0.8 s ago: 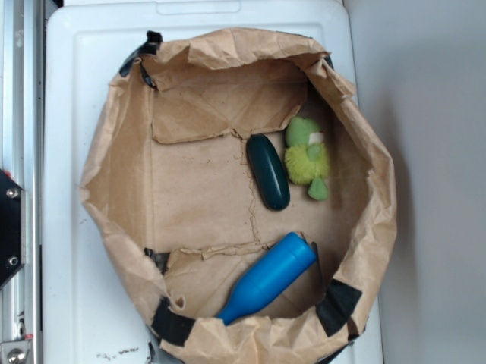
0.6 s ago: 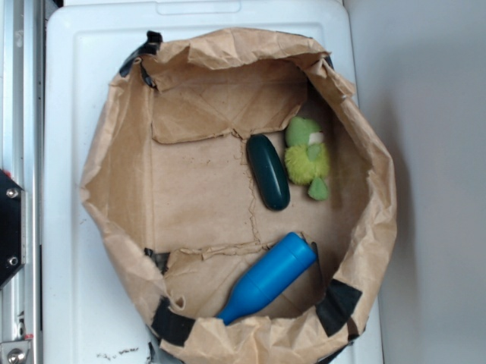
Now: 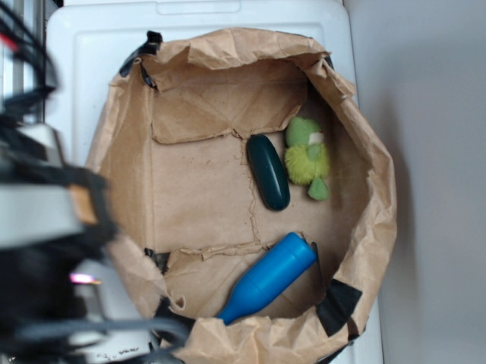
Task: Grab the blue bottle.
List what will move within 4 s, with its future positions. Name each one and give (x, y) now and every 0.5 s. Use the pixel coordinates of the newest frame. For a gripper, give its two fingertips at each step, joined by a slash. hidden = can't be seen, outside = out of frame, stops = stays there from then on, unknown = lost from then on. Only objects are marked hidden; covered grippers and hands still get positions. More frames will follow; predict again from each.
blue bottle: (267, 278) (267, 278) (267, 278) (267, 278) (267, 278) hidden (248, 269) (243, 268) (238, 266)
black robot gripper: (61, 155)/(102, 311) (171, 174)/(231, 303) (170, 166)/(237, 291) (191, 172)/(253, 275) (234, 208)/(288, 293) (276, 216)/(320, 292) (259, 223)/(295, 290) (240, 222)/(274, 289) (222, 195)/(266, 278)

